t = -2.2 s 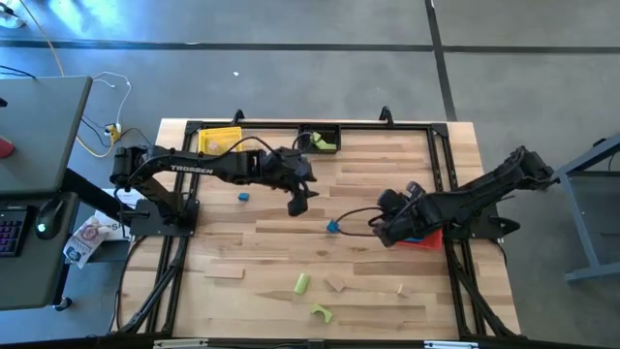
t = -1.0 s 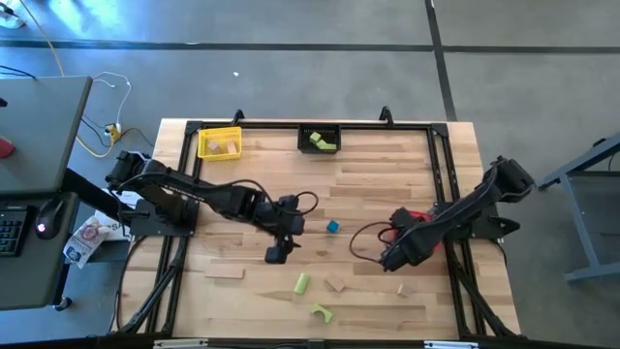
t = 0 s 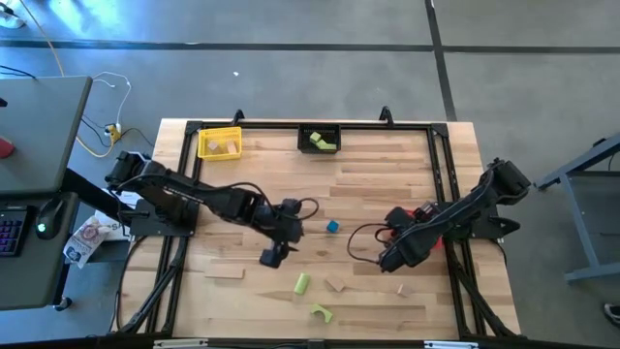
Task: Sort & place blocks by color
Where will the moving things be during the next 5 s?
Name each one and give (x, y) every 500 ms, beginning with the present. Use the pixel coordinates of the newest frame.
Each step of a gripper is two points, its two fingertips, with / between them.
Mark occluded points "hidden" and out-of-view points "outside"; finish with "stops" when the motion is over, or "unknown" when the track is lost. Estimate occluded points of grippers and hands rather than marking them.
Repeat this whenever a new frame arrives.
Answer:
green cylinder block: (302, 283) (302, 283) (302, 283) (302, 283) (302, 283) (302, 283) (302, 283) (302, 283) (302, 283) (302, 284) (303, 266)
robot's left gripper: (303, 237)/(298, 250) (306, 249)/(300, 262) (302, 248)/(306, 260) (296, 255)/(301, 267) (289, 261)/(293, 275) (268, 243)/(274, 256) (256, 228)/(263, 240) stops
robot's right gripper: (404, 224)/(414, 216) (386, 219)/(397, 210) (383, 217)/(394, 208) (380, 220)/(391, 210) (353, 239)/(360, 226) (318, 256)/(319, 240) (305, 277)/(299, 261) (307, 287)/(297, 275) (307, 288)/(297, 276) (307, 289)/(299, 280) (303, 280)/(300, 275)

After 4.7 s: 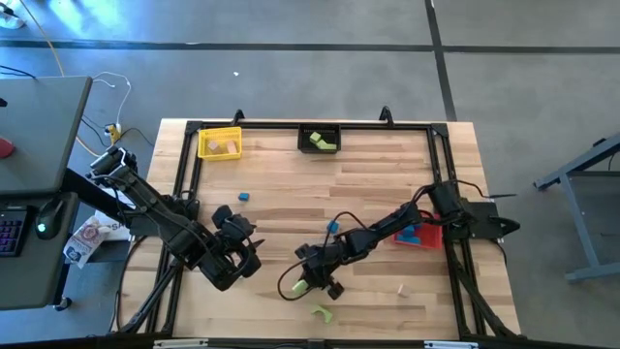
green cylinder block: (302, 285) (304, 253) (305, 221) (311, 176) (319, 139) (322, 134) (327, 137) (330, 137) stops
robot's left gripper: (257, 227)/(264, 239) (261, 229)/(265, 243) (267, 226)/(271, 240) (268, 221)/(272, 235) (268, 221)/(272, 235) (268, 221)/(272, 235) (267, 231)/(269, 245) (252, 246)/(252, 261) (233, 258)/(232, 271) (226, 266)/(226, 279) (223, 266)/(223, 279)
robot's right gripper: (305, 287)/(302, 283) (301, 272)/(299, 266) (309, 224)/(309, 218) (314, 169)/(316, 163) (324, 144)/(326, 140) (324, 140)/(326, 136) (322, 143)/(330, 135) (321, 147)/(328, 138) (317, 169)/(322, 158) (321, 186)/(325, 174) (321, 189)/(326, 177)

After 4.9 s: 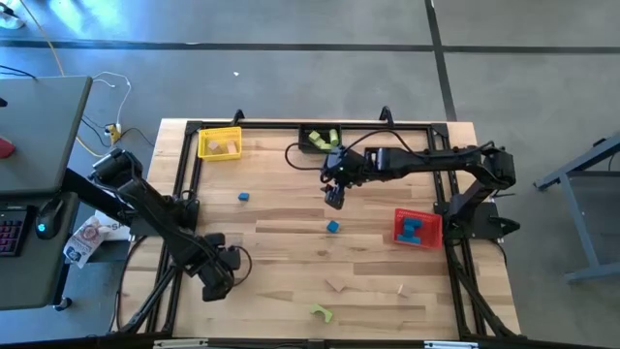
robot's left gripper: (224, 266)/(224, 279) (223, 267)/(223, 279) (230, 263)/(230, 270) (241, 227)/(242, 233) (238, 181)/(240, 187) (221, 148)/(224, 153) (217, 137)/(220, 142) stops
robot's right gripper: (321, 189)/(326, 176) (322, 190)/(328, 177) (339, 203)/(345, 189) (348, 217)/(353, 203) (349, 223)/(353, 208) (349, 224)/(354, 209) (349, 224)/(354, 209) (349, 226)/(355, 211) (359, 239)/(365, 224) (361, 242)/(367, 227) (362, 245)/(368, 230)

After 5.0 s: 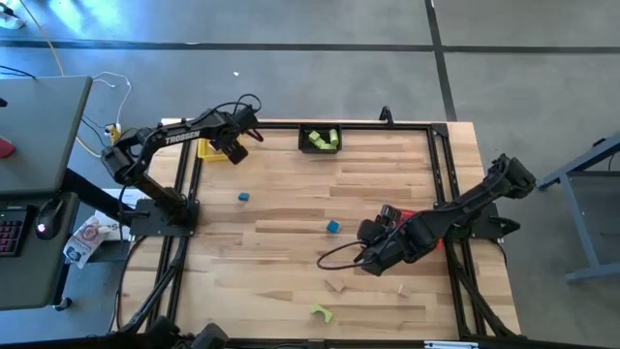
robot's left gripper: (217, 134)/(224, 143) (218, 136)/(225, 145) (216, 137)/(222, 146) (214, 129)/(220, 139) (217, 131)/(223, 140) (215, 132)/(221, 142) (214, 127)/(219, 136) (212, 129)/(216, 137) (214, 135)/(217, 141) (234, 149)/(238, 156) (250, 184)/(253, 191)
robot's right gripper: (362, 245)/(368, 230) (362, 245)/(368, 230) (362, 245)/(368, 230) (361, 244)/(368, 230) (361, 244)/(368, 229) (361, 242)/(367, 228) (361, 242)/(367, 227) (361, 242)/(367, 228) (361, 242)/(367, 228) (354, 249)/(359, 234) (341, 233)/(349, 220)

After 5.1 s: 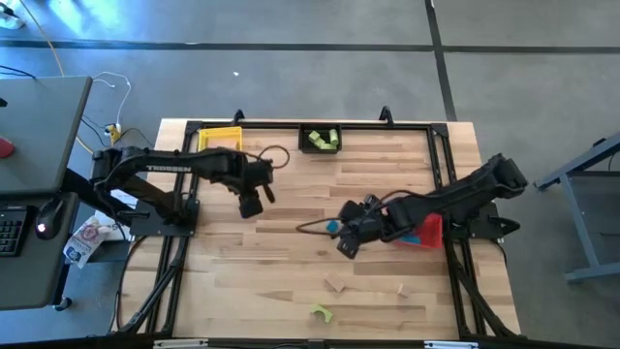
robot's left gripper: (251, 187)/(253, 195) (252, 208)/(254, 216) (260, 219)/(261, 227) (263, 220)/(265, 229) (264, 216)/(266, 226) (264, 214)/(267, 229) (285, 221)/(287, 236) stops
robot's right gripper: (340, 231)/(348, 219) (331, 226)/(340, 215) (330, 229)/(338, 218) (329, 230)/(336, 221) (338, 230)/(340, 225) (370, 223)/(374, 219) (395, 223)/(400, 220) (402, 230)/(407, 227) (415, 232)/(421, 229) (409, 237)/(421, 230) (405, 275)/(415, 262)

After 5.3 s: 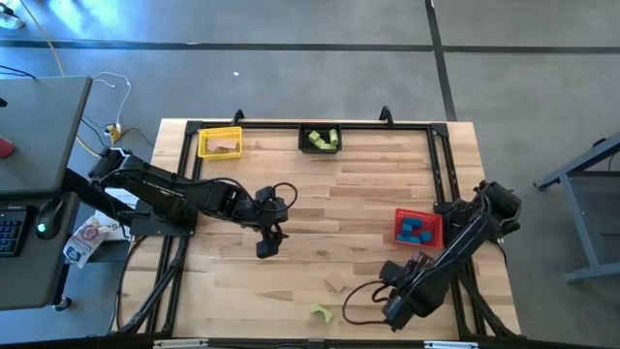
small wooden cube: hidden hidden hidden hidden (353, 239) (327, 221) (316, 205) (314, 201) (314, 199) hidden hidden
robot's left gripper: (287, 221)/(288, 236) (287, 221)/(288, 236) (287, 220)/(288, 236) (288, 219)/(288, 235) (296, 204)/(296, 221) (310, 197)/(309, 214) (316, 194)/(316, 212) (319, 189)/(319, 206) (318, 190)/(319, 200) (306, 180)/(307, 188) (276, 148)/(278, 155)
robot's right gripper: (401, 289)/(408, 276) (402, 297)/(410, 284) (404, 299)/(406, 294) (382, 282)/(384, 277) (355, 246)/(357, 241) (326, 227)/(327, 222) (317, 211)/(318, 206) (315, 206)/(316, 201) (314, 206)/(316, 200) (318, 209)/(321, 198) (327, 220)/(331, 208)

